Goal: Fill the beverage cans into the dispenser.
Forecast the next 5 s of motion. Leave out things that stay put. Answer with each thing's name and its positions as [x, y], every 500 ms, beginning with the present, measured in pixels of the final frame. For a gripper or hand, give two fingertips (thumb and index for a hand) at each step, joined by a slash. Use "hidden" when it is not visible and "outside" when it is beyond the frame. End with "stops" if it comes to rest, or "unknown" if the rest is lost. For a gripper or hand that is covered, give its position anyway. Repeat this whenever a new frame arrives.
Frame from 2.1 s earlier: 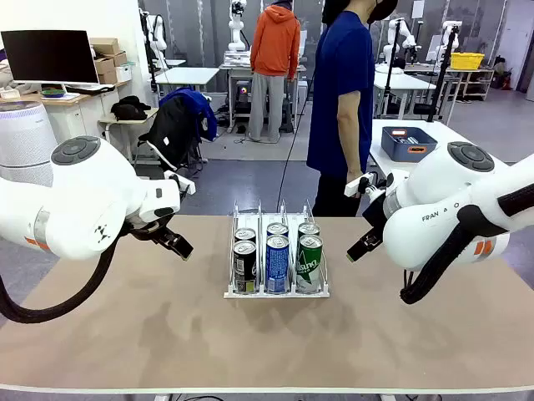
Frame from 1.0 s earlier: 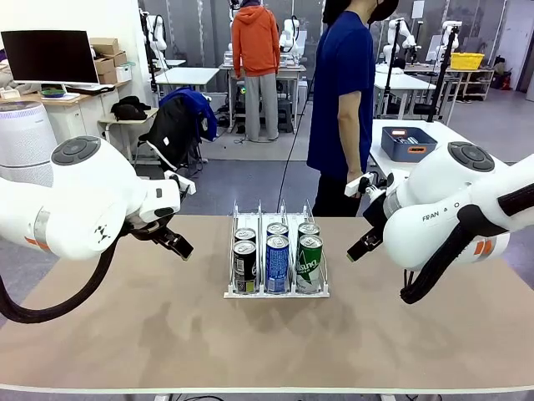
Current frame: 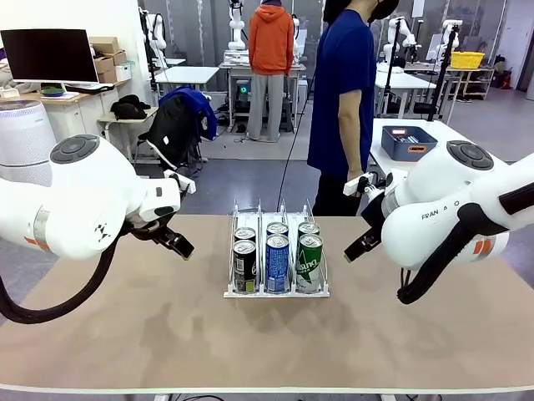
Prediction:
robot's left gripper: [186, 255]/[160, 239] [195, 248]/[174, 233] [165, 206]/[158, 190] [160, 195]/[151, 178] [149, 189]/[149, 172] [114, 121]/[128, 108] [115, 88]/[116, 82] [118, 88]/[117, 82] [119, 88]/[118, 82] [129, 75]/[123, 71] [131, 60]/[123, 58]
robot's right gripper: [363, 245]/[340, 262] [366, 244]/[347, 258] [380, 199]/[370, 205] [393, 181]/[384, 182] [393, 166]/[389, 162] [412, 99]/[417, 85] [434, 63]/[434, 65] [435, 64]/[436, 68] [435, 63]/[436, 67] [441, 57]/[440, 60] [450, 42]/[448, 41]

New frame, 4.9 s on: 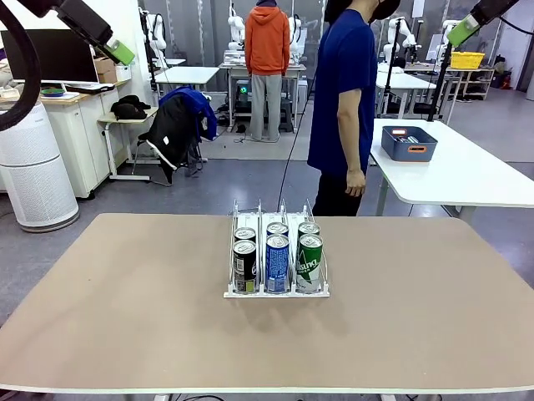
blue Pocari Sweat can: [411, 141] [411, 141] [411, 141] [411, 141] [411, 141] [411, 141] [411, 141] [411, 141] hidden hidden [370, 134]
gray-blue plastic bin: [409, 144] [409, 144] [409, 144] [409, 144] [409, 144] [409, 144] [409, 144] [409, 144] [409, 144] [397, 141] [382, 138]
hand on the left: [364, 192]/[358, 195] [364, 192]/[358, 195] [364, 192]/[358, 195] [364, 192]/[359, 195] [365, 192]/[359, 195] [365, 192]/[360, 195] [365, 192]/[360, 195] [373, 165]/[363, 170] [419, 145]/[423, 150] [395, 138]/[397, 146] [365, 131]/[364, 141]

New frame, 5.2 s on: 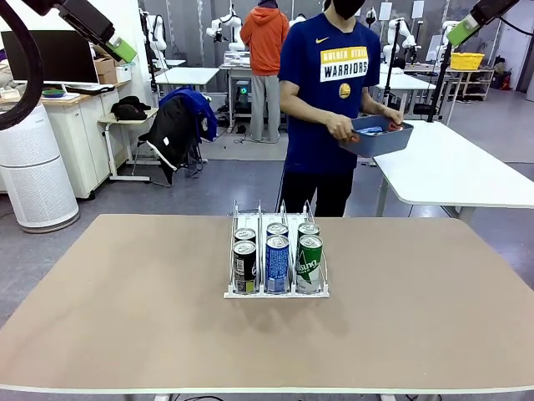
blue Pocari Sweat can: [370, 134] [322, 141] [269, 148] [261, 154] [267, 155] [273, 151] [279, 146] [277, 126] [251, 91] [186, 96] [174, 109]
gray-blue plastic bin: [375, 136] [331, 144] [279, 150] [265, 158] [269, 158] [275, 155] [281, 151] [285, 149] [285, 148] [284, 144] [277, 144]
hand on the left: [353, 129]/[351, 139] [297, 133]/[294, 143] [233, 136]/[229, 146] [217, 146]/[210, 153] [220, 147]/[213, 155] [242, 140]/[237, 150] [269, 132]/[265, 143] [277, 115]/[277, 127] [250, 90]/[250, 102] [202, 92]/[175, 107] [189, 104]/[162, 122]
hand on the right: [397, 123]/[403, 123] [363, 131]/[370, 134] [323, 137]/[332, 145] [310, 146]/[320, 153] [316, 145]/[326, 153] [320, 137]/[331, 150] [325, 129]/[335, 146] [327, 125]/[338, 144] [328, 125]/[340, 145] [327, 122]/[339, 141] [319, 121]/[331, 140]

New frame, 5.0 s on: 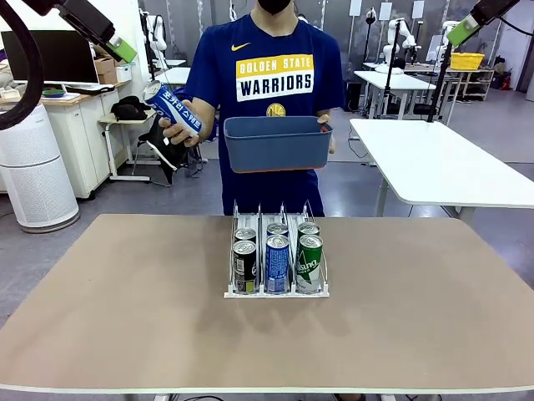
gray-blue plastic bin: [277, 144] [277, 141] [280, 139] [281, 138] [284, 139] stops
hand on the right: [319, 121]/[331, 140] [319, 118]/[332, 138] [323, 117]/[335, 136] [323, 117]/[336, 136] [326, 118]/[338, 137] stops
robot's left gripper: [132, 58]/[124, 56] [132, 58]/[124, 56] [132, 58]/[124, 56] [132, 58]/[124, 56] [120, 58]/[111, 50] [130, 69]/[120, 52] [148, 85]/[135, 69] [151, 85]/[137, 70] [156, 89]/[141, 75] [162, 97]/[147, 83] [171, 101]/[156, 88]

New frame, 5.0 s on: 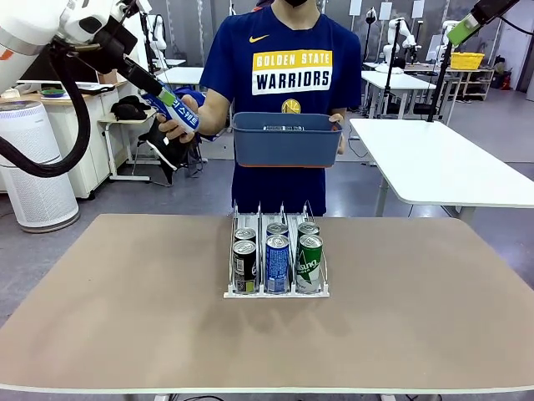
hand on the left: [186, 98]/[159, 118] [186, 98]/[159, 118] [186, 98]/[159, 119] [186, 98]/[159, 119] [185, 98]/[159, 119] [185, 98]/[159, 119] [185, 98]/[159, 119] [185, 98]/[159, 119] [195, 106]/[178, 128] [206, 115]/[201, 139] [218, 125]/[224, 150]
robot's left gripper: [171, 101]/[156, 88] [172, 102]/[157, 90] [168, 105]/[161, 99] stops

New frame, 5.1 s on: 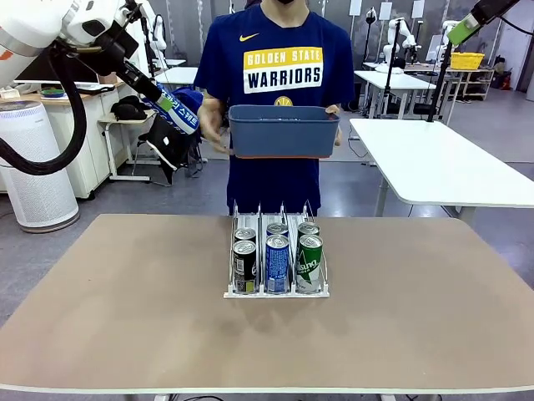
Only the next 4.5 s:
blue Pocari Sweat can: [171, 108] [176, 116] [194, 145] [212, 161] [228, 171] [257, 190] [275, 206] [272, 226] [274, 247] [276, 263]
gray-blue plastic bin: [284, 131] [287, 135] [288, 136] [287, 136] [287, 136] [287, 136] [288, 138] stops
hand on the left: [220, 127]/[229, 152] [239, 118]/[235, 146] [243, 114]/[236, 147] [243, 115]/[236, 147] [242, 115]/[235, 146] outside outside outside outside outside
robot's left gripper: [168, 106]/[159, 97] [172, 110]/[161, 102] [195, 140]/[181, 133] [201, 148]/[187, 141] [209, 154]/[194, 147] [263, 184]/[244, 175] [283, 199]/[265, 189] [280, 219]/[261, 207] [293, 256]/[274, 242] [285, 259]/[266, 244]

